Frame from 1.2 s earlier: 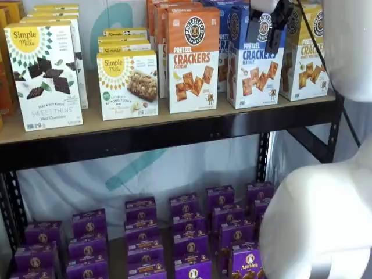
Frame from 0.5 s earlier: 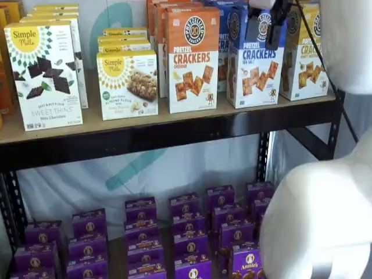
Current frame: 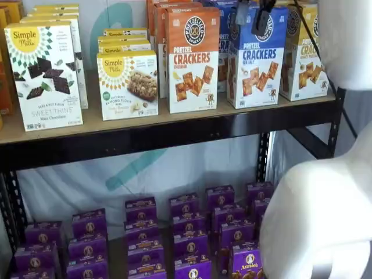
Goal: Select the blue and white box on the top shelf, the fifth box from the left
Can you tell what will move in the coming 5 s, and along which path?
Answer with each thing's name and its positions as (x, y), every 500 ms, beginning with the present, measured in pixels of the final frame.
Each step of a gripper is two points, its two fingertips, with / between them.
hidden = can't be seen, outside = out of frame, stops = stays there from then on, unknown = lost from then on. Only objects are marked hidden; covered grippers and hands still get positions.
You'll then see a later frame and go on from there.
robot gripper: (258, 35)/(240, 24) (250, 20)/(234, 8) (249, 17)/(233, 4) (249, 14)/(233, 1) (252, 21)/(237, 5) (255, 27)/(239, 10) (257, 26)/(242, 9) (260, 24)/(244, 9) (263, 23)/(247, 8) (262, 29)/(248, 13) (261, 33)/(248, 17)

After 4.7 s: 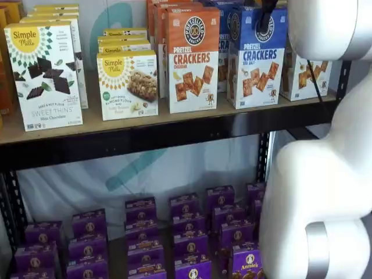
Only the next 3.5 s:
blue and white pretzel crackers box: (256, 57) (256, 57) (256, 58) (257, 58) (256, 56) (262, 58) (272, 74) (283, 91)
robot gripper: (262, 32)/(248, 15) (260, 34)/(248, 19) (258, 37)/(249, 26) (257, 37)/(250, 27) (258, 35)/(251, 26) (264, 34)/(257, 24) (276, 50)/(268, 40) (287, 66)/(278, 55)

